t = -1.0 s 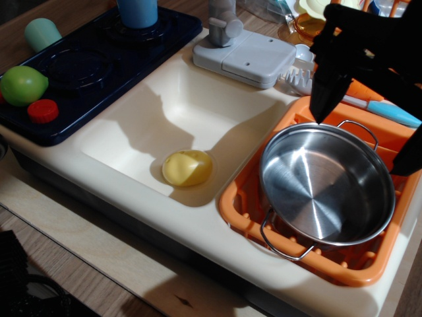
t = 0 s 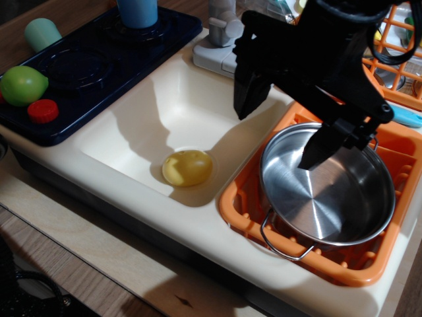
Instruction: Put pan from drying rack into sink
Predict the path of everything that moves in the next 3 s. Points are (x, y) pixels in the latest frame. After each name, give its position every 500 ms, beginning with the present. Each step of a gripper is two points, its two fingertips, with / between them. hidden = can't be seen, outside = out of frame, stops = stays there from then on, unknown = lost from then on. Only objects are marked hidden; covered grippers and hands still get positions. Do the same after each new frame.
steel pan with two handles: (327, 187) (327, 187) (325, 186) (306, 185) (280, 164) (217, 136) (155, 108)
orange drying rack: (326, 192) (326, 192) (324, 192) (317, 199) stops
black robot gripper: (241, 120)/(299, 168) (220, 148)/(276, 193) (216, 162)/(268, 203) (230, 167)/(248, 179) (212, 137)/(223, 147) (161, 113)/(171, 121) (109, 88)/(119, 94)

